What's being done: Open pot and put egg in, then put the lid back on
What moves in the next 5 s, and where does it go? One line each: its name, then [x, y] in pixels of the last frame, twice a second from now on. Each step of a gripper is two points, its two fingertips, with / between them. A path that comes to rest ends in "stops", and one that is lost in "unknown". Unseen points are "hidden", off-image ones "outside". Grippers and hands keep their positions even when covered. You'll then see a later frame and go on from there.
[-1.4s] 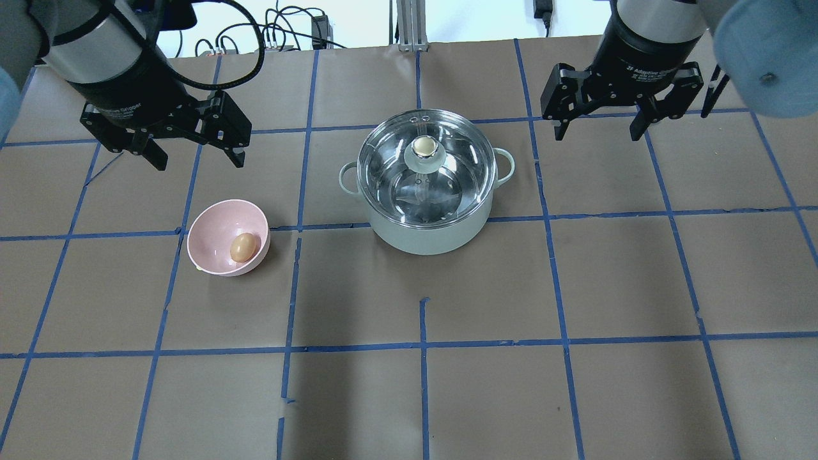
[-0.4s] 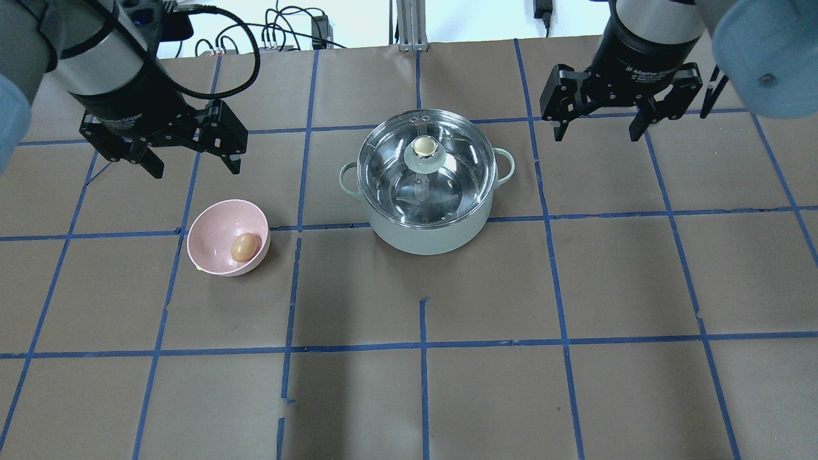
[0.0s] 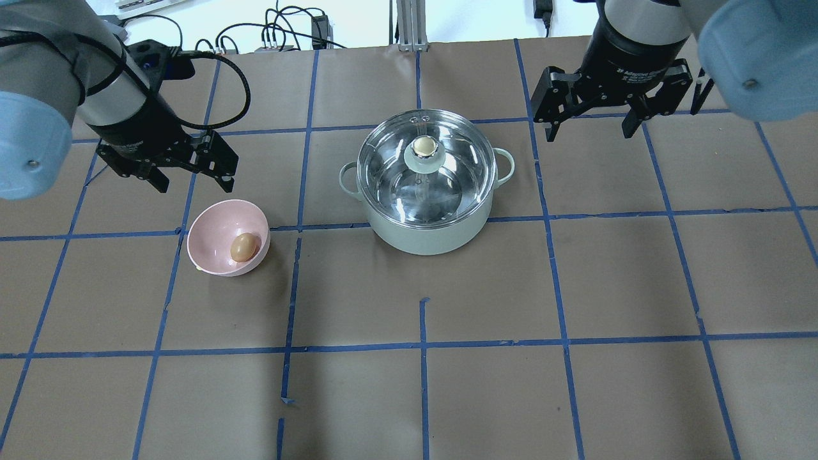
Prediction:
glass pot lid: [426, 167] [426, 167] [426, 167] [426, 167] [426, 167] [426, 165] [429, 158] [431, 152] [504, 137] [602, 139] [638, 151]
robot's left gripper: [169, 186]/[228, 185] [182, 193]/[231, 203] [177, 213]/[221, 228] [196, 224]/[236, 239] [205, 228]/[242, 243] [201, 233]/[240, 246] [212, 238]/[250, 247] [215, 239]/[254, 246] stops
robot's right gripper: [551, 137]/[621, 134] [509, 117]/[571, 114] [432, 117]/[486, 120] [404, 144]/[455, 147] [408, 150]/[454, 151] [413, 153]/[446, 154] [415, 152]/[443, 153] [415, 137]/[444, 138] [483, 106]/[518, 107] [610, 118]/[649, 119] [623, 127]/[663, 127]

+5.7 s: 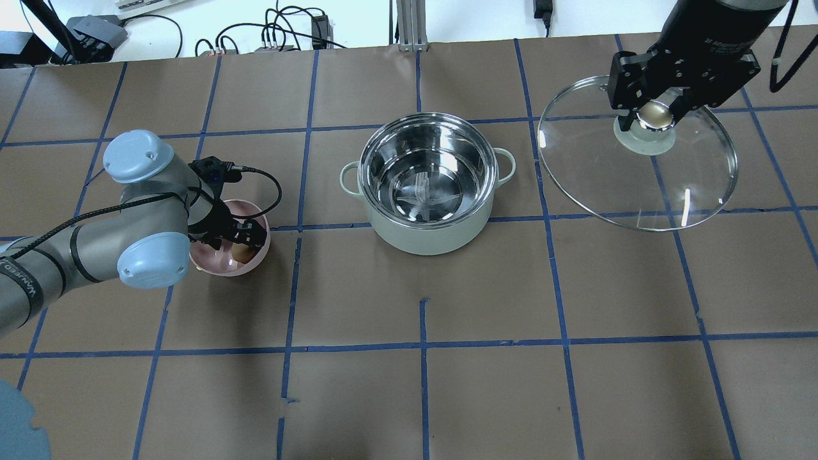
brown egg: [244, 247] [241, 249] [239, 249] [238, 247] [231, 229] [228, 199] [273, 158] [334, 144] [374, 147] [395, 163] [404, 180]
robot's left gripper: [223, 246]/[260, 248] [226, 249]/[256, 250] [231, 250]/[252, 251] [231, 248]/[251, 249] [222, 232]/[244, 233] [216, 205]/[238, 205] [263, 159]/[287, 158] [323, 140]/[348, 140] [370, 148]/[394, 148] [388, 165]/[411, 167] [388, 169]/[412, 170]

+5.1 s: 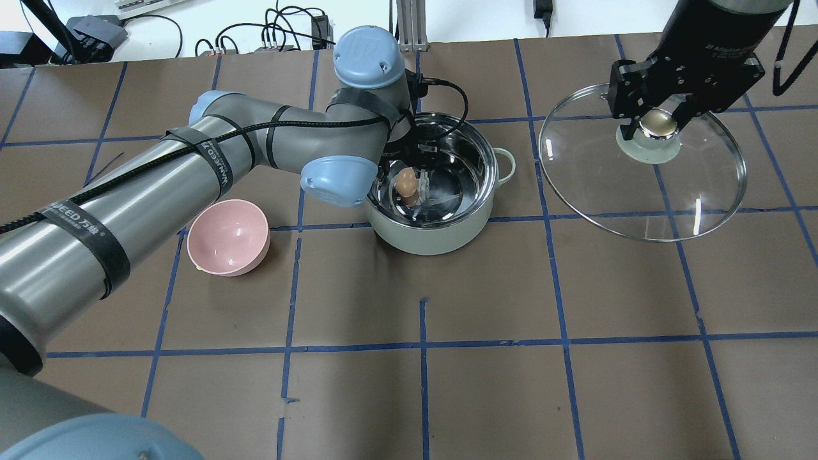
glass pot lid: [643, 164] [634, 153] [622, 138] [537, 121] [438, 152] [427, 158] [427, 160] [427, 161] stops
brown egg: [405, 183] [399, 182] [389, 183] stops
robot's left gripper: [387, 167]/[413, 169] [340, 130]/[387, 129] [248, 125]/[306, 118] [200, 151]/[265, 142] [162, 150]/[231, 141] [166, 149]/[234, 137] [169, 149]/[237, 136] [165, 148]/[234, 135] [152, 153]/[222, 145] [146, 156]/[218, 152] [146, 156]/[217, 152]
robot's right gripper: [625, 136]/[665, 135] [625, 135]/[665, 134] [596, 108]/[635, 106] [488, 101]/[521, 99] [421, 131]/[450, 131] [413, 141]/[441, 141] [414, 142]/[442, 143] [414, 144]/[441, 145] [415, 148]/[443, 149] stops

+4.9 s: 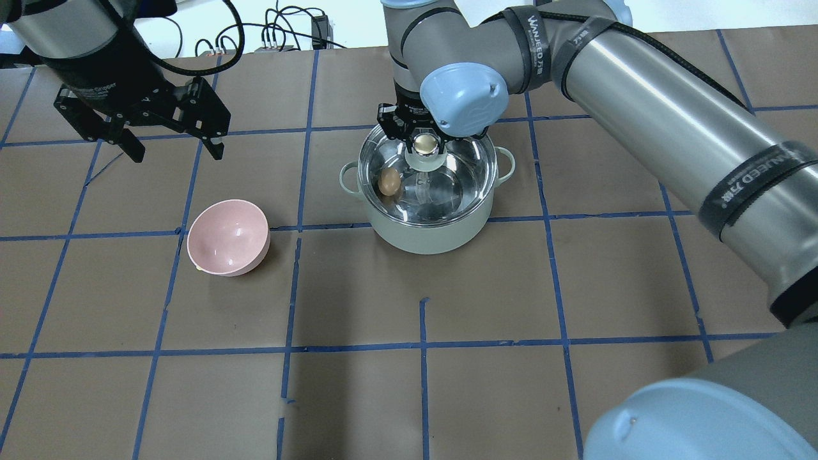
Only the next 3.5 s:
robot's right gripper: [413, 150]/[441, 151] [412, 150]/[440, 151] [412, 151]/[440, 152] [403, 144]/[450, 146] [440, 118]/[501, 121] [534, 123]/[605, 122] [555, 123]/[628, 122] [558, 111]/[632, 110]

